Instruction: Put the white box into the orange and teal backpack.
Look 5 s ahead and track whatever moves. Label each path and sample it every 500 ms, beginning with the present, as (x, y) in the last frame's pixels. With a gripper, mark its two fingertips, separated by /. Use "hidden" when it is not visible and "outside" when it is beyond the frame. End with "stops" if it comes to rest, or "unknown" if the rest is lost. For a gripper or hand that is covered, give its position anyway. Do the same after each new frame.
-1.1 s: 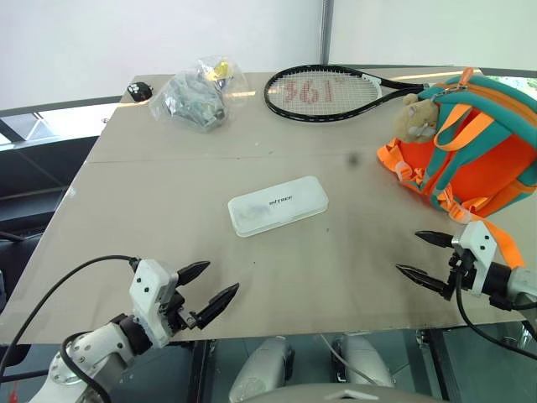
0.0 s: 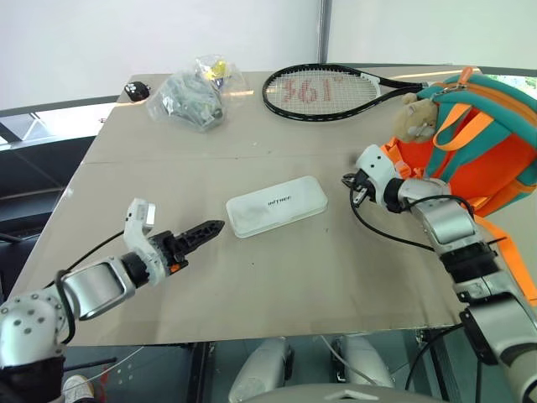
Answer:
white plastic box: (277, 206) (274, 205) (270, 204) (264, 191) (266, 179) (239, 151) (222, 117) (255, 124) (304, 134) (346, 137) (388, 141)
orange and teal backpack: (470, 146) (470, 146) (470, 146) (469, 145) (464, 139) (438, 136) (395, 146) (382, 162) (395, 166) (401, 165) (408, 165)
tan plush keychain: (415, 120) (415, 120) (415, 120) (413, 120) (407, 113) (379, 105) (332, 132) (330, 172) (340, 179) (340, 172) (340, 165)
left gripper: (225, 222)/(220, 225) (239, 214)/(233, 219) (252, 209)/(246, 214) (256, 194)/(251, 199) (259, 182)/(255, 188) (235, 157)/(232, 164) (220, 126)/(216, 131) (250, 136)/(242, 135) (294, 147)/(285, 141) (331, 149)/(324, 142) (369, 151)/(363, 143)
right gripper: (341, 181)/(344, 175) (343, 187)/(347, 179) (349, 195)/(357, 184) (382, 204)/(399, 190) (422, 162)/(435, 160) (388, 127)/(396, 126) (341, 142)/(347, 140) (351, 187)/(356, 184) (353, 193)/(358, 190) (352, 190)/(357, 187) (350, 187)/(355, 185)

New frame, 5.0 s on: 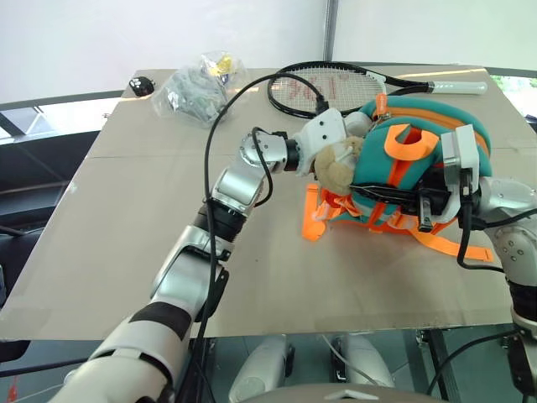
orange and teal backpack: (408, 165) (406, 161) (402, 153) (402, 150) (403, 151) (404, 152) (406, 154) (399, 143) (375, 116) (390, 119) (405, 128)
tan plush keychain: (340, 165) (341, 157) (339, 141) (338, 132) (341, 131) (343, 130) (344, 134) (336, 78) (271, 147) (280, 167) (295, 164)
left gripper: (369, 151)/(363, 143) (349, 160)/(341, 144) (322, 167)/(309, 144) (321, 163)/(303, 142) (320, 167)/(302, 147) (318, 170)/(301, 153) (355, 149)/(332, 128) (338, 88)/(329, 81) (274, 152)/(268, 152) (283, 172)/(276, 170) (290, 176)/(280, 171)
right gripper: (350, 187)/(355, 185) (358, 176)/(363, 174) (367, 156)/(373, 154) (376, 141)/(382, 139) (379, 148)/(385, 146) (383, 154)/(389, 152) (383, 164)/(389, 162) (394, 128)/(399, 127) (410, 88)/(416, 86) (425, 109)/(430, 106) (432, 133)/(440, 127)

